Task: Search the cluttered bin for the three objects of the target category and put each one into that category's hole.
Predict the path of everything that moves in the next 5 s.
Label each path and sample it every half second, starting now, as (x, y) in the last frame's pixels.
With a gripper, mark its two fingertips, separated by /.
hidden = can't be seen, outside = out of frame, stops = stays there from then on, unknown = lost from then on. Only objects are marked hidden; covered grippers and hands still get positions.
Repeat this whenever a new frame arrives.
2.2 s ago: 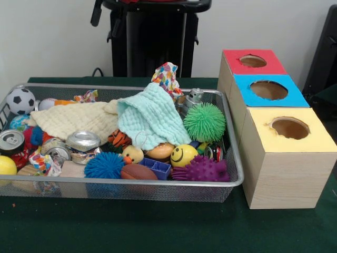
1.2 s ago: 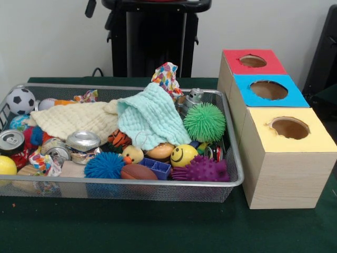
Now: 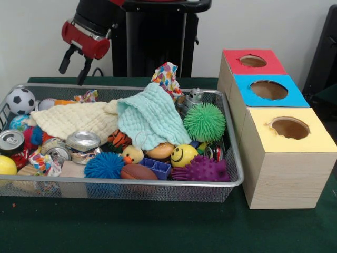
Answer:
mint green cloth: (152, 117) (152, 117) (152, 117) (152, 117) (152, 117) (152, 117) (154, 117) (165, 123) (166, 125) (165, 126) (159, 129)
cream cloth: (77, 121) (77, 121) (77, 121) (77, 121) (77, 121) (77, 121) (81, 122) (102, 122) (103, 121) (103, 121) (98, 121)
large polka-dot paper: (167, 82) (167, 82) (167, 82) (167, 82) (167, 82) (167, 82) (168, 82) (175, 88) (194, 93) (192, 102) (159, 107)
small soccer ball: (21, 102) (21, 102) (21, 102) (20, 102) (18, 104) (17, 107) (18, 108) (23, 110) stops
long orange building block: (71, 106) (71, 106) (71, 106) (71, 106) (71, 106) (71, 107) (79, 107) (127, 97) hidden hidden hidden
striped plush tiger: (120, 139) (120, 139) (120, 139) (120, 139) (120, 139) (120, 139) (121, 139) (127, 139) (126, 140) (125, 140) (119, 144)
gripper: (73, 82)/(61, 74) (60, 87)/(48, 79) (42, 92)/(31, 84) (34, 104)/(24, 95) (31, 108)/(22, 101) (36, 114)/(27, 109) (61, 115)/(59, 113) (147, 102)/(139, 102) (185, 92)/(172, 95) (182, 118)/(166, 120) (152, 128)/(135, 126)

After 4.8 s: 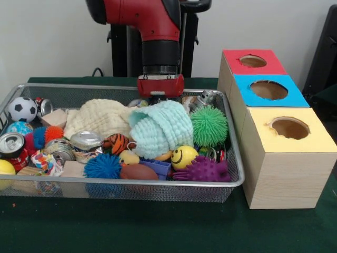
mint green cloth: (162, 129) (153, 127) (155, 129) (155, 129) (155, 129) (157, 129) (162, 127) (165, 125) (174, 124) (180, 117) (180, 112)
cream cloth: (100, 120) (94, 122) (78, 122) (77, 124) (78, 124) (82, 126) (105, 132) (135, 137) (150, 142) (166, 132) (169, 125)
large polka-dot paper: (176, 108) (118, 103) (37, 91) (34, 104) (37, 105) (53, 110) (74, 111) (90, 124) (119, 128) (166, 151) (180, 163)
blue spiky ball: (104, 170) (105, 170) (105, 170) (105, 170) (105, 170) (107, 170) (109, 173) (110, 176) (109, 174) (109, 171) (109, 171)
brown toy football: (139, 176) (142, 175) (142, 175) (142, 175) (142, 175) (143, 175) (147, 177) (149, 177) (151, 179) hidden hidden
yellow plush duck: (130, 159) (131, 157) (132, 157) (132, 157) (132, 157) (135, 156) (143, 157) (149, 157) hidden hidden hidden
crushed beige can: (87, 147) (85, 148) (85, 148) (86, 149) (86, 149) (91, 150) (98, 150) (112, 152) (126, 161) (139, 164) (138, 164)
striped plush tiger: (119, 144) (117, 144) (119, 143) (119, 143) (119, 143) (123, 142) (135, 142) hidden hidden hidden hidden
gripper: (168, 128)/(152, 127) (109, 119)/(93, 114) (27, 90)/(12, 81) (36, 102)/(20, 94) (50, 119)/(40, 112) (71, 127)/(60, 121) (93, 126)/(79, 120) (106, 137)/(90, 134) (135, 147)/(118, 145) (185, 138)/(167, 136) (209, 124)/(193, 122)

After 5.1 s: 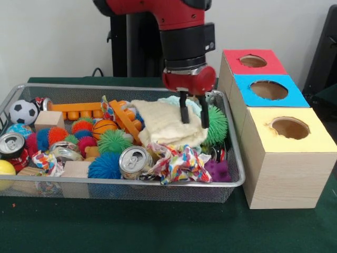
mint green cloth: (180, 112) hidden hidden hidden (132, 132) (118, 131) (120, 130) (125, 126) (143, 124) (156, 127) (153, 128)
cream cloth: (168, 125) (157, 125) (157, 127) (141, 129) (103, 121) (81, 112) (82, 111) (86, 116) (105, 120) (116, 123) (112, 126)
large polka-dot paper: (179, 164) (179, 162) (178, 162) (177, 162) (171, 162) (167, 163) (167, 163) (168, 164) (170, 165) stops
green spiky ball: (209, 126) (197, 124) (194, 123) (185, 125) (166, 130) (165, 131) (165, 131) (167, 131) (173, 131) (179, 130) (180, 129)
blue spiky ball: (108, 171) (107, 171) (105, 171) (99, 172) (92, 174) (95, 174) (100, 171) stops
brown toy football: hidden hidden (148, 180) (148, 180) (141, 181) (137, 180) stops
yellow plush duck: hidden hidden (141, 151) (134, 145) (102, 145) (90, 146) (96, 143) (100, 144) (106, 144) (106, 145) (103, 145)
long orange building block: (126, 121) (119, 117) (118, 117) (102, 117) (54, 127) (41, 139) (52, 136) (52, 138) (57, 138) stops
crushed beige can: (136, 163) (134, 163) (129, 163) (128, 162) (126, 160) (125, 155) (130, 153) (135, 152) (147, 151) (153, 151) (152, 151)
small basketball: (105, 131) (101, 131) (99, 131) (86, 126) (65, 116) (48, 92) (55, 95) stops
striped plush tiger: hidden (143, 131) (145, 132) (129, 131) (97, 118) (64, 113) (70, 116) (69, 117) (79, 119) stops
gripper: (204, 126)/(189, 123) (174, 142)/(161, 138) (171, 151)/(156, 148) (154, 155)/(139, 151) (102, 151)/(87, 144) (77, 143)/(62, 135) (81, 143)/(67, 135) (88, 140)/(80, 133) (131, 134)/(123, 129) (154, 137)/(139, 134) (140, 141)/(123, 137)

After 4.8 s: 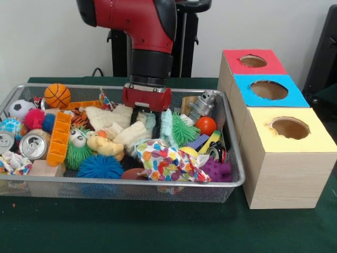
mint green cloth: (157, 129) (148, 127) (136, 125) (135, 125) (135, 125) (138, 124) (149, 116) (155, 113) (155, 116) (155, 117) (150, 117)
cream cloth: (117, 125) (104, 128) (83, 131) (76, 134) (83, 137) (92, 138) (120, 142) (141, 142) (140, 143) (116, 139) (100, 127)
small soccer ball: (23, 112) (23, 112) (23, 115) (23, 116) (23, 117) (25, 120) (27, 122) stops
green spiky ball: (180, 130) (180, 129) (179, 129) (179, 129) (179, 129) (179, 129) (181, 126) (183, 119) (183, 119) (183, 122) (183, 122)
yellow smiley ball: (186, 159) (182, 154) (182, 154) (182, 154) (182, 154) (184, 154) (193, 155) (196, 155) (195, 155) (190, 156) (190, 156)
yellow plush duck: (105, 145) (99, 146) (75, 153) (70, 160) (70, 155) (72, 161) (78, 167) (76, 173) stops
toy hamburger: hidden hidden (102, 151) (100, 151) (112, 149) (120, 148) (142, 144) hidden hidden hidden hidden
long orange building block: (60, 139) (59, 139) (47, 139) (44, 144) (49, 139) (54, 145) (62, 149) (58, 150) stops
crushed beige can: (152, 151) hidden hidden hidden hidden hidden (170, 142) (181, 139) (177, 141) (167, 144) (167, 144)
striped plush tiger: (81, 119) hidden hidden hidden hidden hidden hidden (121, 142) (119, 141) hidden hidden
gripper: (151, 141)/(135, 138) (122, 140)/(105, 135) (76, 144)/(59, 137) (67, 148)/(49, 142) (63, 159)/(51, 157) (85, 160)/(76, 158) (136, 159)/(124, 158) (166, 156)/(153, 155) (160, 159)/(144, 157) (130, 150)/(116, 146) (86, 124)/(74, 118)

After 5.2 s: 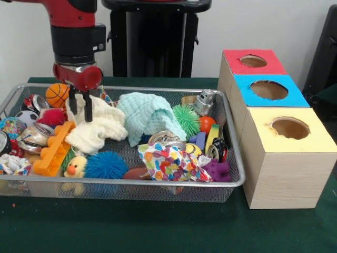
cream cloth: (95, 124) (106, 131) stops
purple spiky toy: (212, 172) (212, 172) (212, 172) (212, 172) (212, 172) (212, 172) (212, 172) (212, 172) (212, 172) (212, 173) (206, 175)
crushed beige can: (167, 144) (167, 144) (167, 144) (167, 144) (167, 144) (167, 144) (167, 144) (167, 144) (166, 144) (162, 145) (146, 150)
gripper: (85, 120)/(73, 114) (102, 114)/(89, 110) (127, 113)/(112, 111) (152, 119)/(137, 121) (201, 130)/(187, 136) (251, 124)/(237, 132) (238, 132)/(222, 139) (225, 137)/(209, 143) (212, 146)/(196, 152) (213, 151)/(196, 159) (216, 170)/(197, 176)

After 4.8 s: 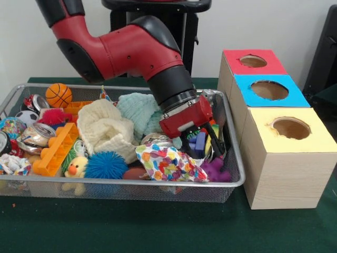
mint green cloth: (149, 117) (148, 117) (153, 119) (153, 120) (150, 121) (149, 121) (150, 121) (152, 119) (153, 118) (156, 117) (160, 115)
cream cloth: (106, 131) (104, 128) (101, 123) (98, 122) (100, 121) (104, 121) (108, 120) (112, 119) (114, 119) (119, 118) (129, 116)
large polka-dot paper: (170, 166) (166, 166) (131, 173) (107, 176) (92, 177) (85, 177) (85, 177) (85, 177) (87, 176) (89, 174) (90, 173)
blue spiky ball: (106, 169) (100, 167) (88, 154) (80, 151) (81, 156) (84, 158) (86, 158) (90, 157) (97, 157) (109, 157) (120, 158)
purple spiky toy: (212, 173) (200, 176) (169, 174) (143, 173) (128, 172) (124, 171) (124, 171) (125, 170) (128, 170) (133, 170) (138, 171)
yellow smiley ball: hidden (180, 158) (158, 160) (143, 162) (141, 164) (142, 164) (143, 164) (148, 166) (154, 167) (163, 170) (186, 178)
brown toy football: (140, 179) (132, 179) (88, 169) (54, 164) (27, 161) (25, 163) (34, 166) (40, 170) (44, 171) stops
yellow plush duck: (76, 173) (72, 173) (62, 164) hidden hidden hidden (64, 145) (71, 144) (81, 147) (98, 144) (123, 140)
toy hamburger: hidden (154, 143) (149, 144) (145, 145) (146, 146) (148, 147) (150, 147) (155, 147) (160, 148) (168, 148) (173, 149)
long orange building block: (57, 150) (56, 150) (54, 146) (49, 142) (34, 140) (24, 132) (33, 119) (53, 113) (60, 114) (61, 114) (62, 131)
crushed beige can: (157, 146) (135, 154) (124, 155) (115, 153) (114, 150) (116, 149) (118, 149) (123, 149) (129, 150) (138, 151) (147, 156)
gripper: (214, 156)/(196, 163) (200, 179)/(181, 183) (151, 182)/(131, 183) (108, 178)/(88, 174) (66, 169)/(47, 162) (40, 160)/(26, 150) (46, 146)/(35, 136) (58, 145)/(51, 136) (65, 153)/(58, 146) (84, 155)/(76, 150) (110, 150)/(102, 145)

